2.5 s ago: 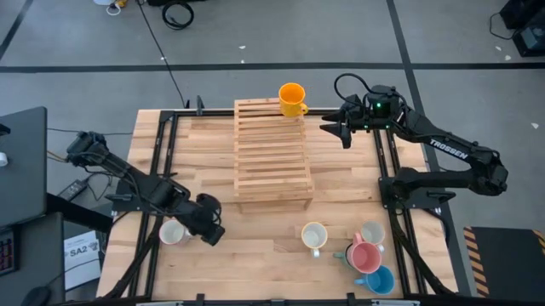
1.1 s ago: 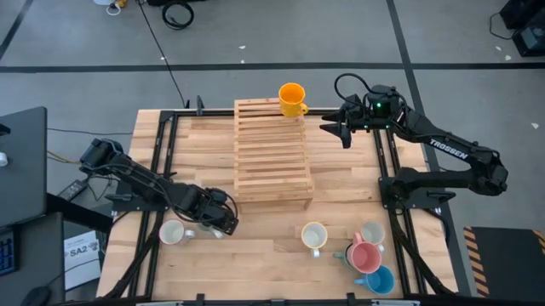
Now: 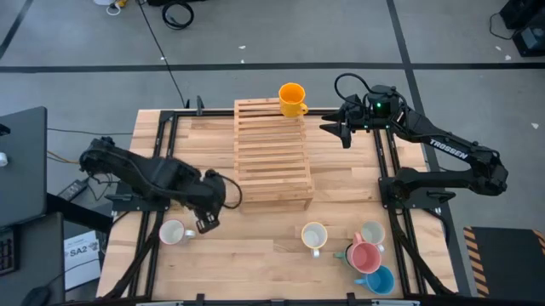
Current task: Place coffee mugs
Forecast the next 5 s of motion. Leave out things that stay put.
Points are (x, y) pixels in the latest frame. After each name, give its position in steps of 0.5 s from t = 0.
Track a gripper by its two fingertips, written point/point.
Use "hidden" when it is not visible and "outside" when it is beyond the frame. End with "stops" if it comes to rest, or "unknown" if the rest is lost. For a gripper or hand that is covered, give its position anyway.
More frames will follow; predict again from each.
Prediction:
robot's left gripper: (211, 205)/(211, 206) (229, 169)/(229, 171) (250, 151)/(249, 152) (247, 155)/(247, 156) (245, 157)/(244, 159) (244, 158)/(244, 159) (248, 156)/(247, 159) (249, 155)/(247, 160) (256, 151)/(253, 159) (252, 144)/(250, 154) (229, 156)/(229, 165)

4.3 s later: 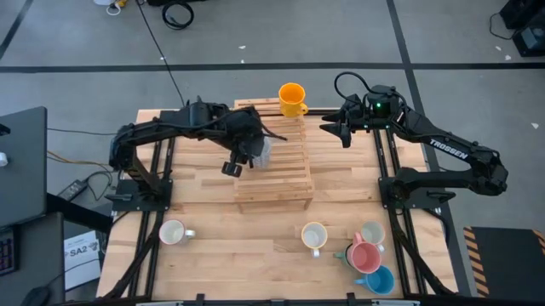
white mug with blue pattern: (257, 150) (257, 150) (257, 150) (257, 150) (258, 150) (258, 150) (258, 150) (258, 150) (255, 146) (242, 133) (238, 122)
robot's left gripper: (255, 148)/(252, 157) (237, 151)/(237, 160) (226, 160)/(227, 169) (236, 160)/(238, 168) (239, 155)/(242, 162) (240, 157)/(243, 164) (243, 158)/(246, 165) (244, 157)/(247, 165) (245, 158)/(246, 162) (245, 145)/(246, 148) (250, 140)/(250, 141)

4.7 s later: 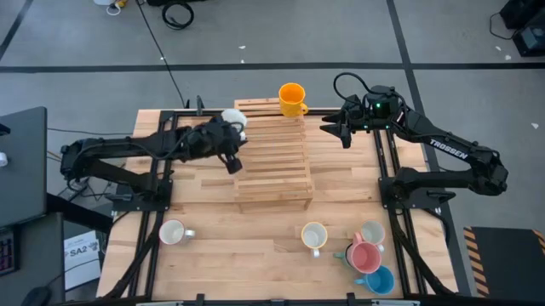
white mug with blue pattern: (234, 127) (240, 118) (246, 110) (250, 101) (251, 103) (250, 102) (251, 102) (253, 102) stops
robot's left gripper: (246, 139)/(247, 140) (256, 141)/(256, 142) (250, 128)/(250, 129) (249, 117)/(249, 118) (250, 117)/(249, 118) (249, 115)/(248, 116) (249, 116)/(249, 117) (254, 116)/(253, 117) (255, 116)/(254, 118) (254, 113)/(252, 116) (252, 111)/(250, 113)

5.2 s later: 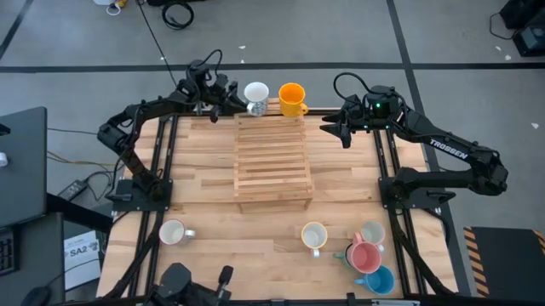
robot's left gripper: (248, 109)/(247, 111) (242, 107)/(240, 109) (233, 98)/(231, 99) (229, 109)/(229, 109) (235, 118)/(239, 127) (241, 112)/(247, 119) (244, 107)/(250, 114) (247, 107)/(253, 113) (245, 106)/(251, 111) (242, 107)/(247, 112) (239, 110)/(244, 115)

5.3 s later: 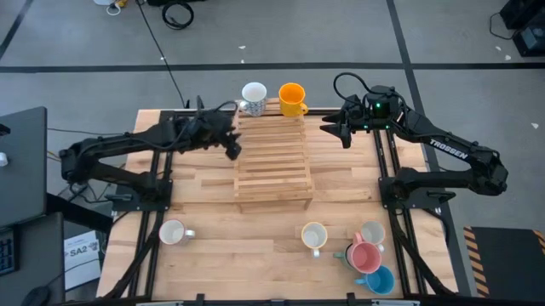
white mug with red rim: (175, 232) (175, 232) (175, 232) (175, 232) (175, 232) (175, 232) (177, 227) (186, 203) (194, 180) (198, 165) (200, 162)
robot's left gripper: (236, 129)/(240, 134) (230, 185)/(233, 190) (188, 220)/(191, 225) (173, 222)/(174, 229) (172, 216)/(172, 224) (170, 216)/(170, 223) (175, 219)/(174, 221) (188, 206)/(188, 207) (199, 175)/(198, 175) (201, 156)/(201, 157) (207, 155)/(207, 156)

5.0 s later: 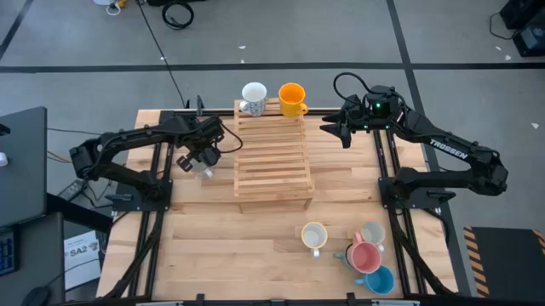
robot's left gripper: (207, 155)/(207, 156) (214, 153)/(211, 156) (214, 152)/(212, 155) (214, 150)/(211, 154) (213, 148)/(210, 152) (211, 147)/(210, 152) (214, 193)/(216, 197) (208, 201)/(213, 205) (206, 188)/(217, 188) (204, 182)/(214, 180) (204, 172)/(214, 168)

